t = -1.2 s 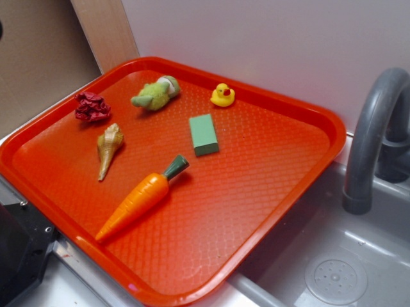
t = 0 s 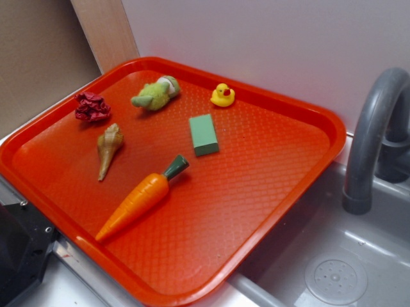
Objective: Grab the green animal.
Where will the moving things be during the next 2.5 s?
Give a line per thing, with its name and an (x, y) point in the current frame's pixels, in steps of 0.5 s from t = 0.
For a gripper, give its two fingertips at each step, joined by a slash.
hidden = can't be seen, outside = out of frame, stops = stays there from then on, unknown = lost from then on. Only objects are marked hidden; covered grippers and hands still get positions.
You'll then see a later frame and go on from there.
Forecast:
green plush bird: (156, 94) (156, 94) (156, 94) (159, 92) (139, 57) (104, 21)
black robot gripper: outside (133, 27)/(167, 33) (136, 61)/(169, 73) (144, 92)/(173, 98) (125, 62)/(152, 71) (89, 22)/(116, 35)

